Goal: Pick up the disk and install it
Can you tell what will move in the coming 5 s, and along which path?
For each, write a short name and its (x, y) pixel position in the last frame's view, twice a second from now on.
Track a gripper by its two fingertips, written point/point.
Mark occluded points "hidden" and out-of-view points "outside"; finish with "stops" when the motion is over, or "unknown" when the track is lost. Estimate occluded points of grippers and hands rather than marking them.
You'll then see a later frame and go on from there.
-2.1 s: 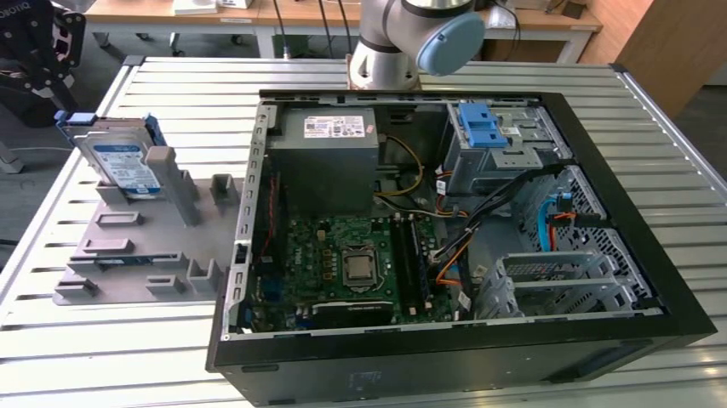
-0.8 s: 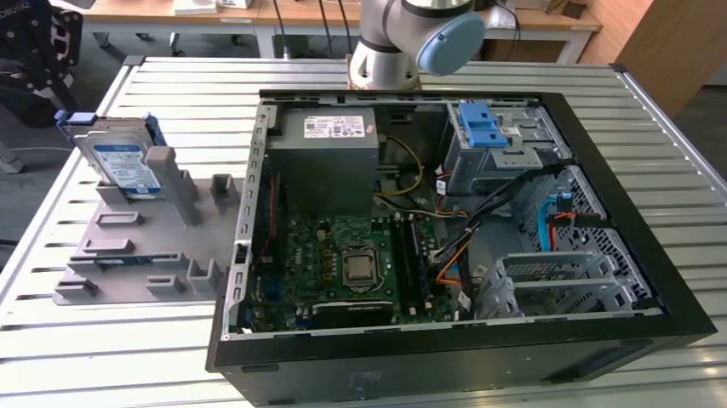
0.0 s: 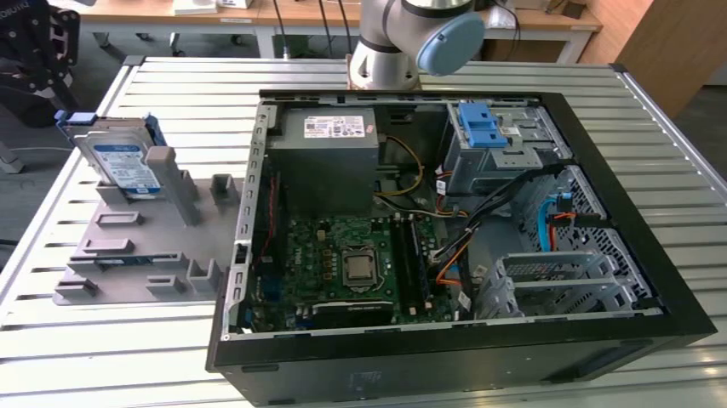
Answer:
gripper: (72, 113)/(71, 114) (71, 113)/(71, 114) (71, 114)/(71, 114) (71, 114)/(71, 114) (71, 114)/(70, 114) (71, 115)/(71, 115) (72, 114)/(70, 116) (76, 108)/(67, 121) (82, 103)/(66, 126) (84, 104)/(64, 132) (85, 104)/(65, 133)

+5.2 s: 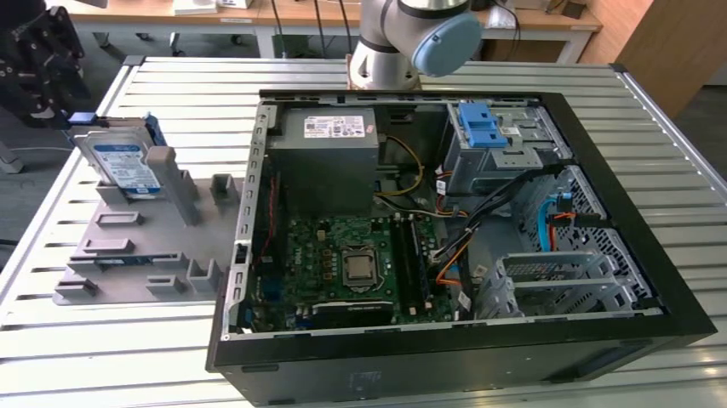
gripper: (85, 105)/(66, 133) (89, 110)/(70, 138) (91, 114)/(74, 142) (91, 117)/(76, 141) (92, 123)/(80, 143) (94, 126)/(82, 146) (95, 126)/(83, 146) (96, 130)/(84, 150) (98, 132)/(86, 152) stops

